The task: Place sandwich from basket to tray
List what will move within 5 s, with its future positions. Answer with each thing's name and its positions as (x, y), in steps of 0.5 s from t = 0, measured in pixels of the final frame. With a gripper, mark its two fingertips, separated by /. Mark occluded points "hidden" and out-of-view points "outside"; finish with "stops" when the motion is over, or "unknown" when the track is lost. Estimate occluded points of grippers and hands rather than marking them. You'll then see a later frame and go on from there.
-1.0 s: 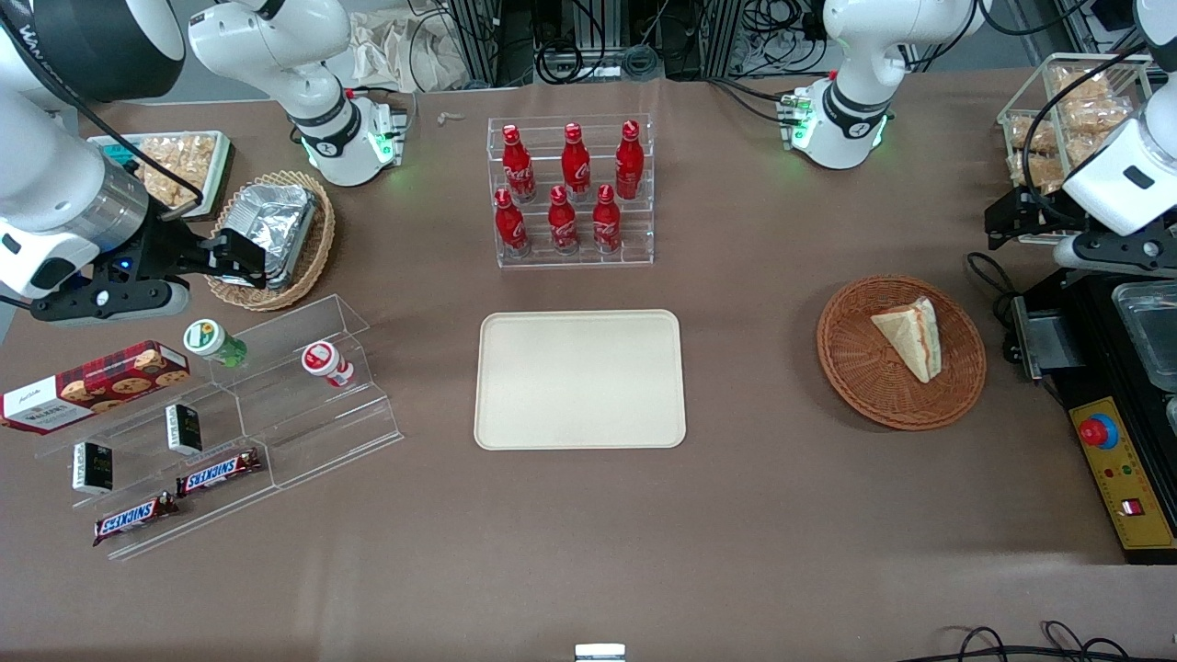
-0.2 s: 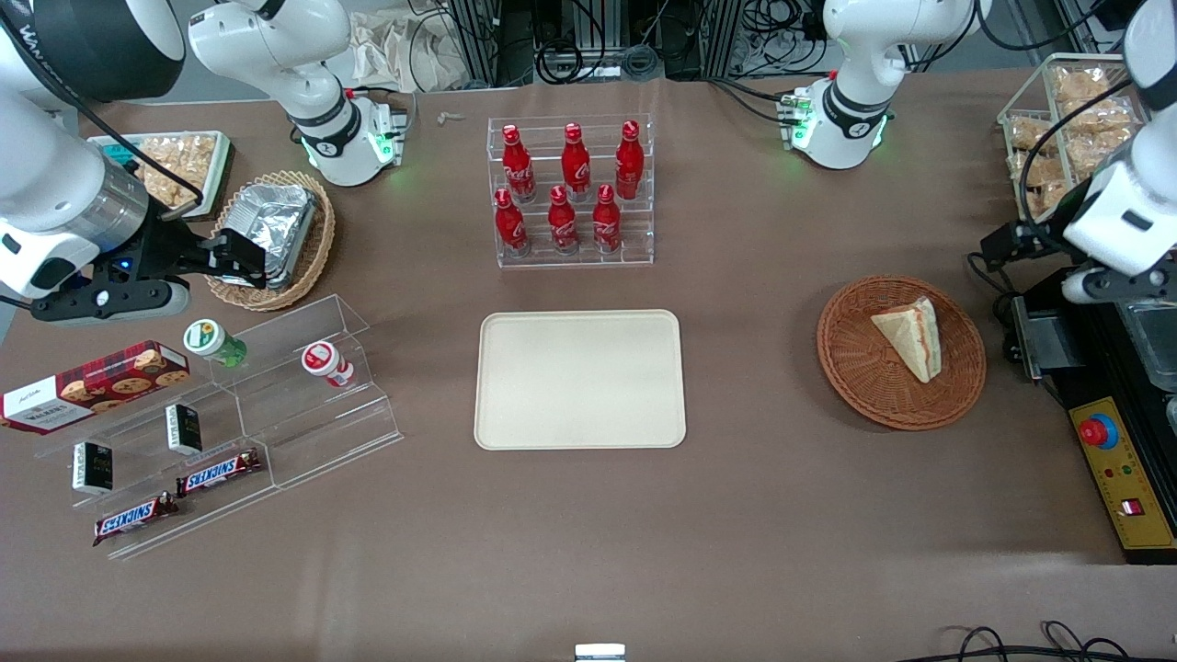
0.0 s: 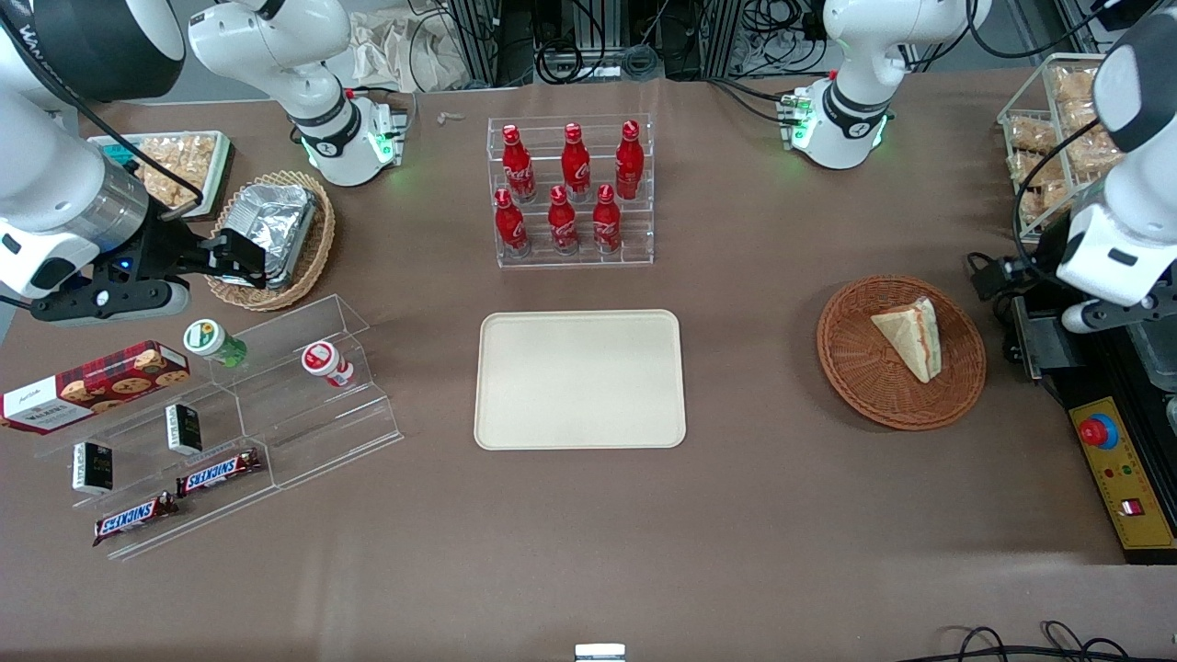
wrapped triangular sandwich: (912, 336) (912, 336) (912, 336) (912, 336) (912, 336) (912, 336) (921, 334) (955, 323) (989, 312) (949, 306) (814, 327)
gripper: (982, 295)/(1049, 279) (956, 312)/(1004, 285) (932, 321)/(971, 290) (912, 335)/(949, 303) (904, 339)/(938, 307) (896, 340)/(929, 308) (895, 334)/(912, 318) (910, 329)/(918, 322) (979, 307)/(989, 298) (947, 287)/(961, 281) (796, 293)/(811, 291)

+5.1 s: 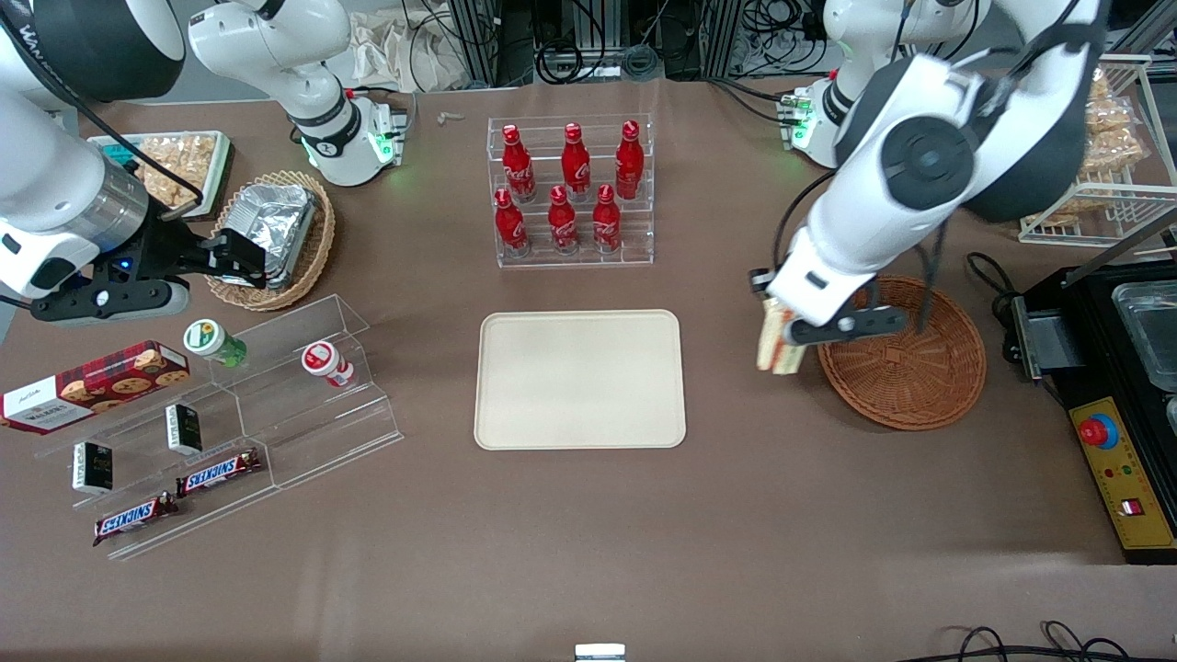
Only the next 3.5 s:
wrapped triangular sandwich: (783, 333) (698, 366) (666, 382) (659, 386) stops
gripper: (773, 301)/(787, 299) (693, 336)/(706, 334) (659, 357)/(671, 355) (653, 369)/(664, 367) (642, 373)/(674, 368) (634, 375)/(681, 366) (643, 389)/(693, 376) (744, 379)/(800, 354)

